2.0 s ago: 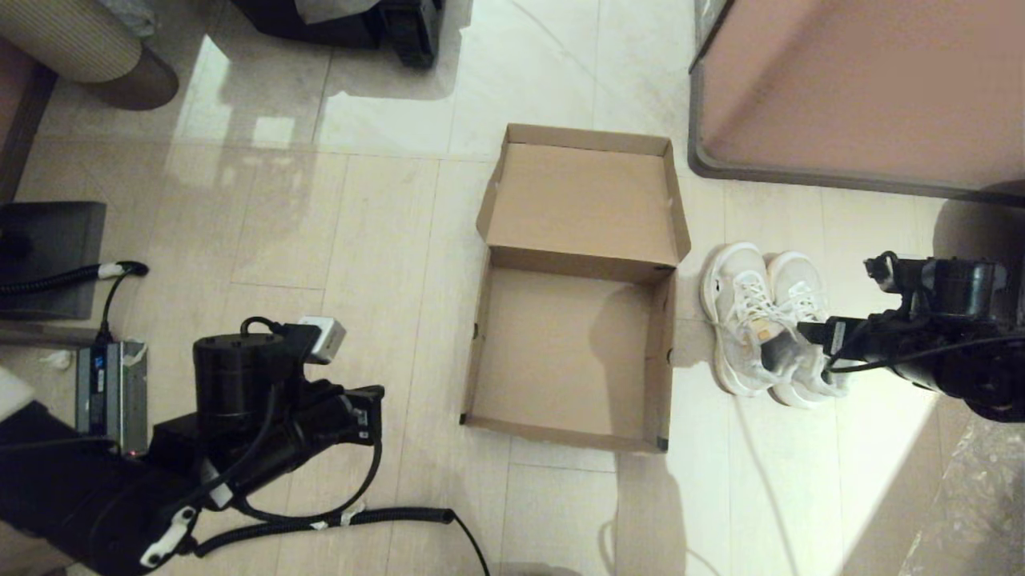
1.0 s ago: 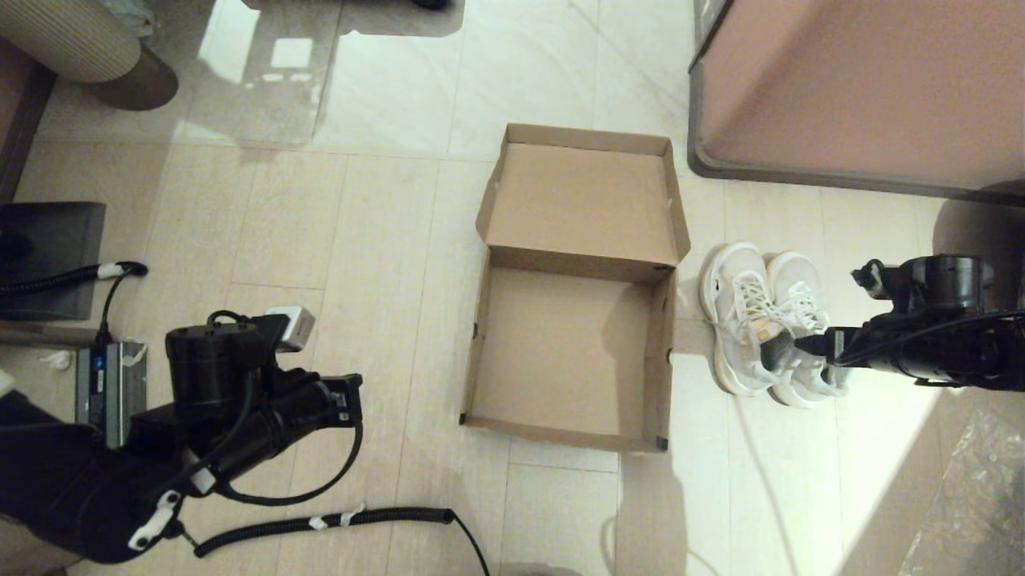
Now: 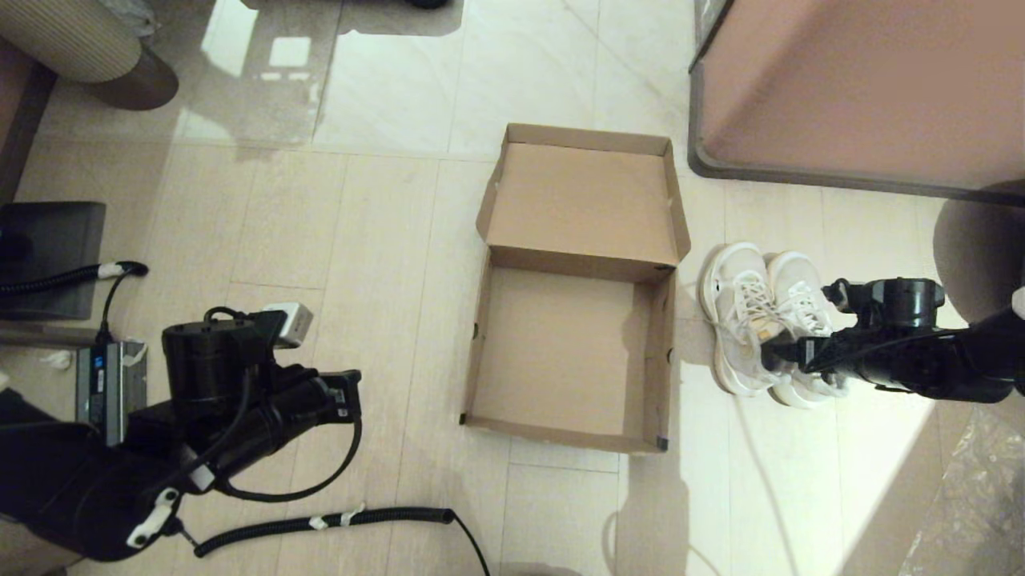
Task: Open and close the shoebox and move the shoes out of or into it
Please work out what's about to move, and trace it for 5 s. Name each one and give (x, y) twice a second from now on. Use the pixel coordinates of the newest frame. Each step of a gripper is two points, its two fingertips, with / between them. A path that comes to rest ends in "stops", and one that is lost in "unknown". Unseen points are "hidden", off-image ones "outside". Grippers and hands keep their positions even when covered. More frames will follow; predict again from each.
white sneaker (left foot): (743, 318) (742, 318) (740, 318) (754, 316) (768, 313) (782, 310) (790, 300) (692, 338) (620, 358) (571, 364) (549, 362)
white sneaker (right foot): (804, 330) (803, 330) (802, 330) (821, 331) (839, 332) (859, 332) (890, 324) (790, 366) (706, 381) (641, 379) (611, 373)
robot's left gripper: (350, 380)/(352, 380) (349, 380)/(351, 380) (350, 383)/(352, 383) (353, 386)/(355, 386) (353, 382)/(355, 382) (345, 412)/(347, 412) (348, 413)/(351, 413) (355, 399)/(357, 399) stops
robot's right gripper: (774, 345)/(837, 350) (756, 339)/(814, 342) (753, 339)/(811, 342) (768, 339)/(802, 342) (785, 342)/(801, 344) (827, 311)/(845, 312) (853, 290)/(873, 290) (751, 323)/(771, 324) (634, 365)/(653, 365) (584, 378)/(600, 377) (574, 361)/(589, 360)

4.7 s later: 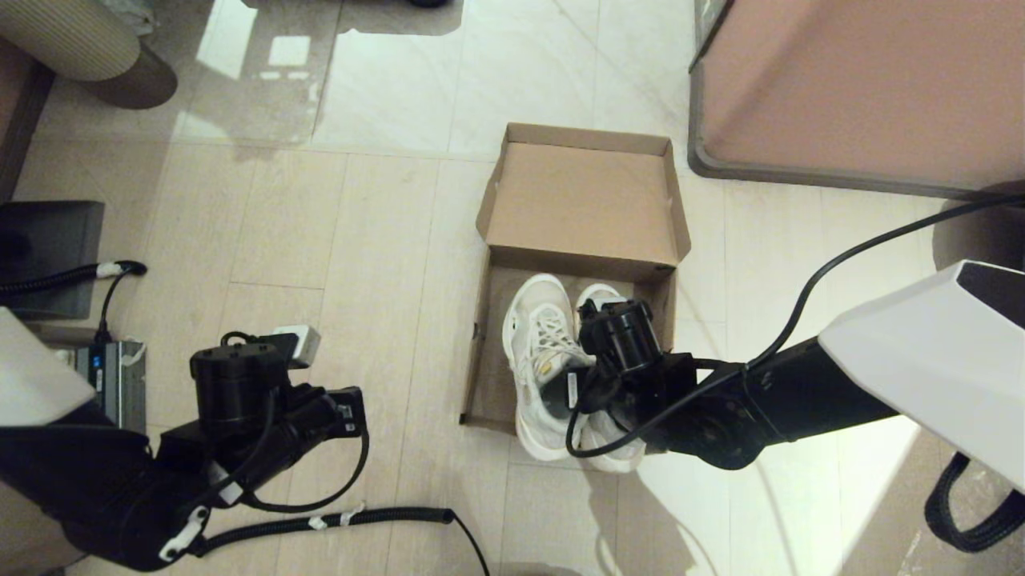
white sneaker (left foot): (548, 366) (549, 358) (549, 354) stops
white sneaker (right foot): (610, 378) (612, 369) (612, 363) (605, 354) stops
robot's left gripper: (350, 399)/(352, 399) (348, 399)/(350, 399) (343, 399)/(345, 399) (342, 399)/(344, 399) (345, 400)/(347, 400) (340, 414)/(342, 414) (328, 431)/(330, 431) (310, 444)/(312, 444) (319, 444)/(321, 444) (317, 450)/(320, 451) (311, 454)/(314, 454)
robot's right gripper: (576, 371)/(591, 370) (575, 362)/(590, 360) (575, 356)/(590, 355) (569, 353)/(583, 353) (568, 356)/(598, 355) (561, 351)/(612, 349) (589, 381)/(642, 375) (659, 387)/(661, 386) (699, 398)/(702, 398) (739, 402)/(742, 402) (753, 399)/(756, 399)

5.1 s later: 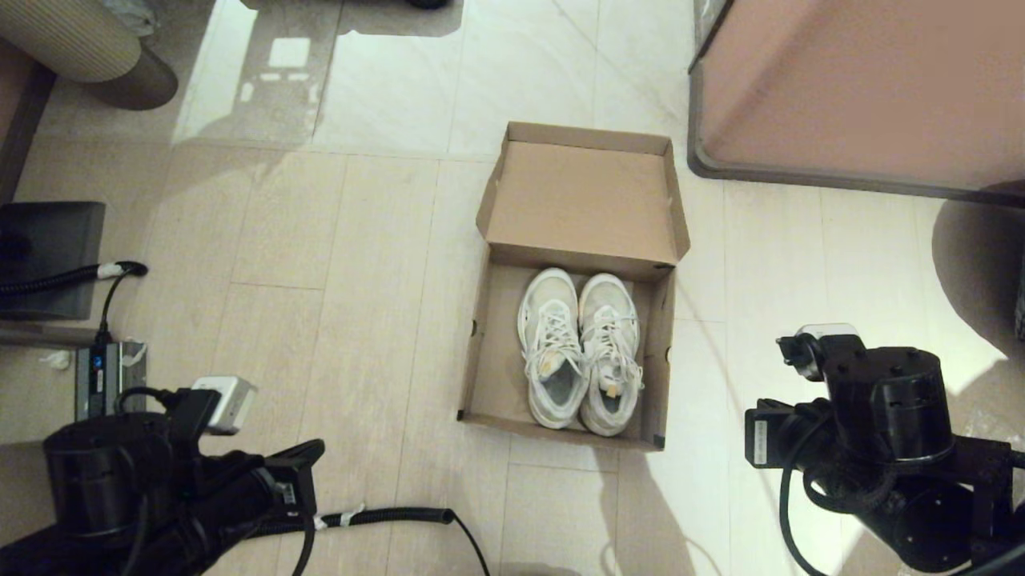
robot's left gripper: (311, 453)/(314, 454) (318, 443)/(320, 443) (395, 406)/(398, 407) (485, 390)/(487, 391) (498, 382)/(500, 383) (503, 381)/(505, 381) (506, 373)/(508, 374) (508, 378)/(509, 378) (510, 372)/(512, 373) (516, 376)/(517, 377) (520, 376)/(522, 376)
robot's right gripper: (758, 401)/(761, 401) (776, 396)/(780, 396) (754, 374)/(757, 374) (706, 364)/(708, 364) (680, 375)/(683, 375) (672, 364)/(674, 364) (670, 362)/(672, 362) (669, 359)/(672, 359) (672, 351)/(674, 351) (659, 341)/(661, 341) (656, 348)/(658, 348)

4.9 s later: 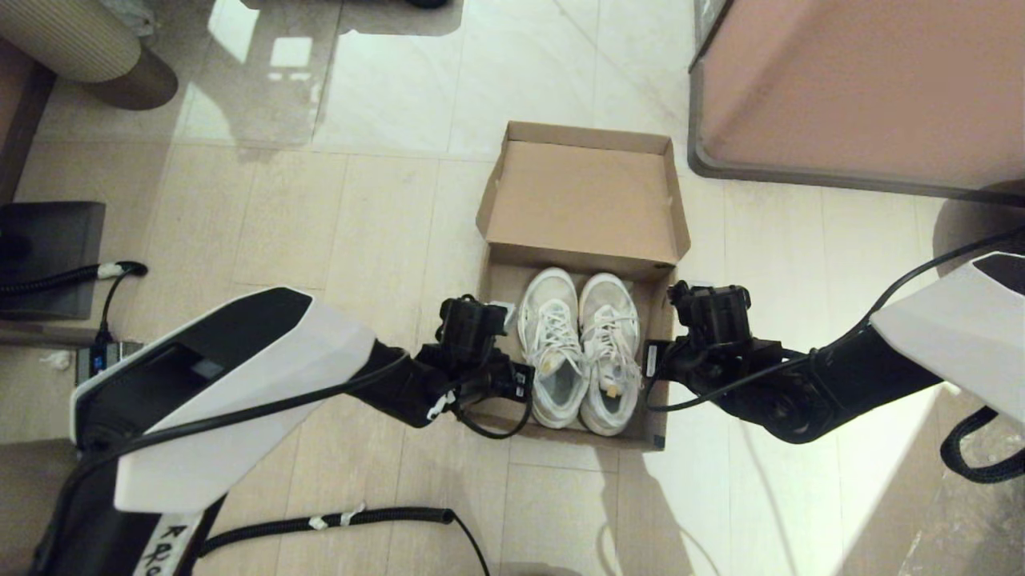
brown cardboard shoebox: (575, 285) (575, 285) (575, 285) (575, 285) (575, 285) (572, 290) (561, 303) (552, 312) stops
white sneaker (left foot): (553, 347) (553, 347) (553, 347) (553, 347) (553, 347) (552, 352) (548, 366) (544, 377) stops
white sneaker (right foot): (609, 354) (609, 354) (609, 354) (609, 354) (609, 354) (608, 356) (605, 364) (601, 372) stops
robot's left gripper: (520, 375)/(522, 375) (522, 378)/(524, 379) (525, 378)/(527, 379) (525, 389)/(526, 389) (521, 411)/(522, 411) (512, 430)/(513, 431) (520, 462)/(522, 463) (513, 478)/(515, 479) (521, 449)/(523, 450) (526, 411)/(528, 412) (521, 386)/(523, 387)
robot's right gripper: (657, 347)/(659, 347) (650, 354)/(652, 354) (648, 360)/(650, 360) (658, 371)/(660, 371) (660, 390)/(662, 391) (662, 396)/(664, 396) (674, 389)/(676, 389) (679, 388)/(681, 388) (689, 414)/(691, 414) (672, 438)/(674, 438) (653, 455)/(655, 455)

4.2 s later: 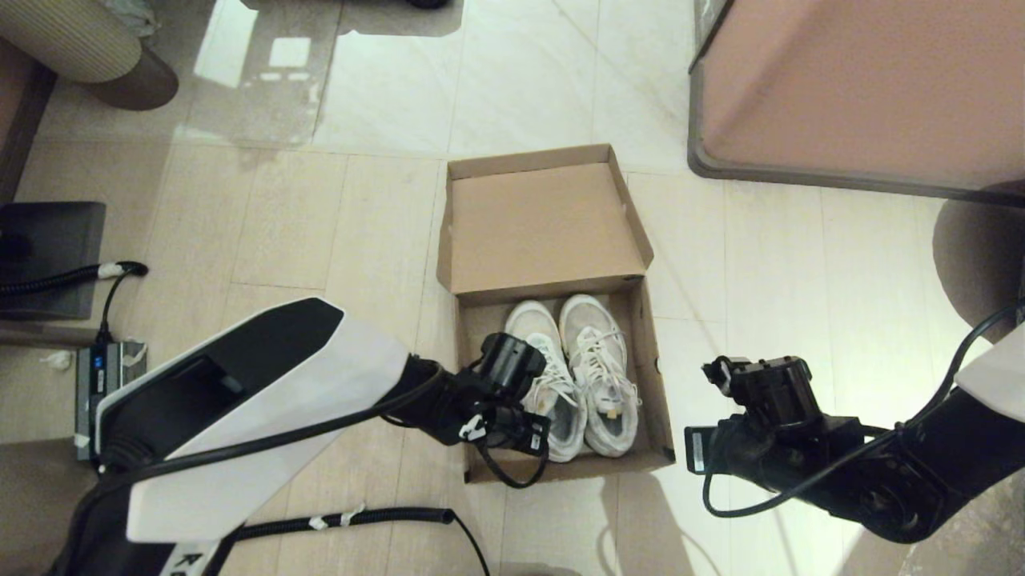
brown cardboard shoebox: (551, 314) (551, 314) (551, 314) (551, 314) (551, 314) (551, 314) (551, 314) (551, 314) (563, 328) stops
white sneaker (left foot): (543, 379) (543, 379) (543, 379) (543, 379) (543, 379) (543, 379) (543, 379) (543, 379) (551, 392) stops
white sneaker (right foot): (601, 374) (601, 374) (601, 374) (601, 374) (601, 374) (601, 374) (601, 374) (601, 374) (609, 390) stops
robot's left gripper: (523, 436)/(525, 437) (524, 401)/(526, 401) (518, 381)/(520, 381) (510, 375)/(512, 375) (490, 377)/(492, 377) (472, 373)/(474, 373) (463, 367)/(465, 367) (449, 359)/(451, 358) (435, 351)/(437, 351) (426, 327)/(428, 327) (428, 278)/(430, 278)
robot's right gripper: (689, 435)/(691, 435) (661, 444)/(664, 444) (650, 458)/(652, 457) (648, 460)/(651, 460) (652, 466)/(655, 466) (653, 473)/(655, 472) (648, 474)/(650, 473) (646, 467)/(648, 467) (662, 499)/(664, 499) (660, 481)/(662, 481) (657, 355)/(659, 355)

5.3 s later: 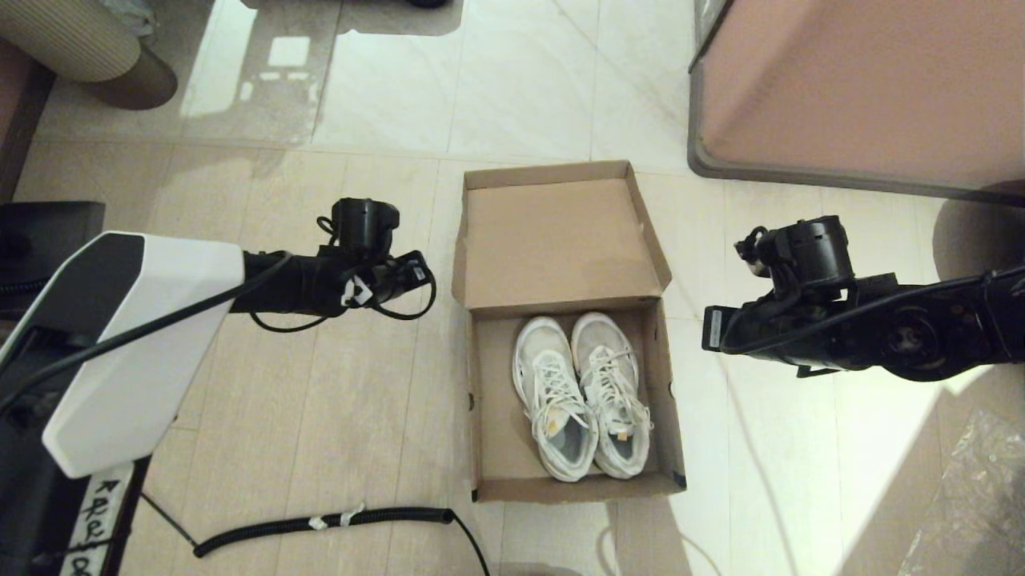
robot's left gripper: (412, 282)/(413, 281) (388, 284)/(389, 283) (400, 292)/(401, 291) (406, 291)/(407, 291) (405, 286)/(406, 286) (429, 270)/(430, 269) (442, 268)/(444, 268) (457, 264)/(459, 263) (472, 275)/(474, 274) (479, 279)/(480, 278) (482, 278)/(483, 277)
robot's right gripper: (707, 330)/(710, 330) (734, 319)/(736, 319) (788, 310)/(791, 311) (802, 290)/(805, 290) (800, 294)/(803, 294) (781, 257)/(783, 257) (758, 268)/(759, 269) (735, 250)/(736, 251) (716, 265)/(716, 267) (711, 271)/(711, 273) (702, 267)/(702, 268)

